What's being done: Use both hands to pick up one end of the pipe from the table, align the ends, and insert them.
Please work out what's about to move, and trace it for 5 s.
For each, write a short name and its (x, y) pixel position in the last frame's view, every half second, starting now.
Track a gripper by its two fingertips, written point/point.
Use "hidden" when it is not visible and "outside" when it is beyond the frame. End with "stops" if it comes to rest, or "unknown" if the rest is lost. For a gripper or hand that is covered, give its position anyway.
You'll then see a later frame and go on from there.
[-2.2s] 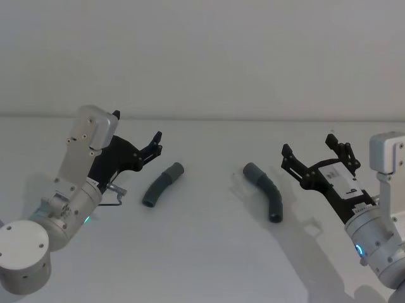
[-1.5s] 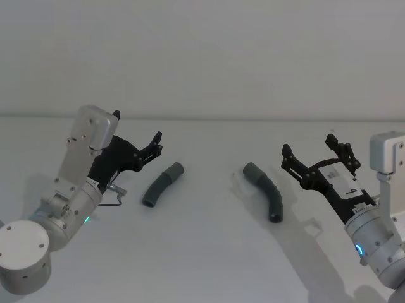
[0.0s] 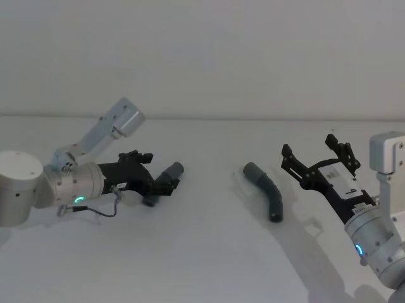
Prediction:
robot's left gripper: (153, 155)/(177, 181) (161, 153)/(185, 177) (165, 157)/(189, 180) (165, 162)/(189, 185) (166, 167)/(189, 191) (167, 170)/(189, 193) (169, 172)/(189, 192) (170, 174)/(188, 192) (171, 175)/(186, 191) (172, 176)/(185, 189) (173, 177)/(184, 188)
robot's right gripper: (286, 147)/(328, 137) (286, 147)/(328, 137) (286, 147)/(328, 137) (286, 147)/(328, 137) (286, 147)/(328, 137) (286, 147)/(328, 137) (285, 147)/(328, 137) (286, 147)/(328, 137) (276, 151)/(316, 137) (265, 165)/(301, 148) (263, 176)/(294, 157)

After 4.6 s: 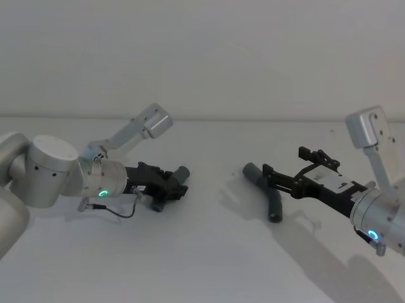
robot's left gripper: (173, 176)/(185, 189) (173, 177)/(183, 188) (174, 178)/(183, 187) (174, 178)/(182, 187) (174, 178)/(182, 187) (174, 178)/(182, 187) (174, 178)/(182, 187) (174, 178)/(182, 187) (174, 178)/(182, 187) (174, 178)/(182, 187) (172, 172)/(181, 181)
robot's right gripper: (265, 169)/(299, 151) (263, 177)/(293, 157) (264, 175)/(293, 154) (263, 182)/(291, 161) (260, 188)/(287, 167) (256, 194)/(283, 174) (254, 199)/(281, 178) (255, 202)/(277, 183) (261, 198)/(272, 189) (263, 197)/(270, 191) (260, 187)/(268, 181)

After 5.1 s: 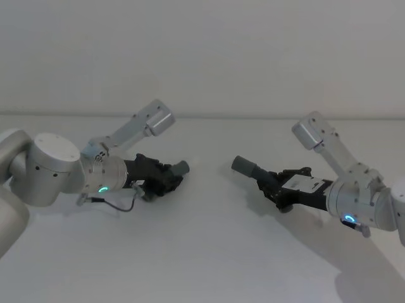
gray hose with white connector: (168, 177) (165, 154) (166, 141) (172, 142) (181, 147) (190, 154) (197, 160) (200, 162) (202, 164) (205, 166) (207, 167)
gray hose with wide socket: (265, 180) (265, 155) (272, 146) (283, 159) (285, 164) (285, 171) stops
robot's left gripper: (172, 168)/(180, 178) (168, 141)/(177, 153) (171, 132)/(178, 145) (177, 131)/(181, 146) (190, 138)/(193, 154) (201, 147)/(202, 164) (203, 151)/(204, 168) (206, 153)/(206, 171) (208, 156)/(209, 174) (213, 156)/(213, 174) (216, 157)/(215, 175)
robot's right gripper: (260, 182)/(268, 175) (261, 156)/(269, 148) (270, 151)/(278, 141) (281, 164)/(286, 152) (282, 169)/(287, 156) (283, 178)/(287, 164) (283, 181)/(287, 167) (285, 179)/(289, 166) (285, 175)/(289, 162) (283, 176)/(286, 163) (280, 175)/(284, 162)

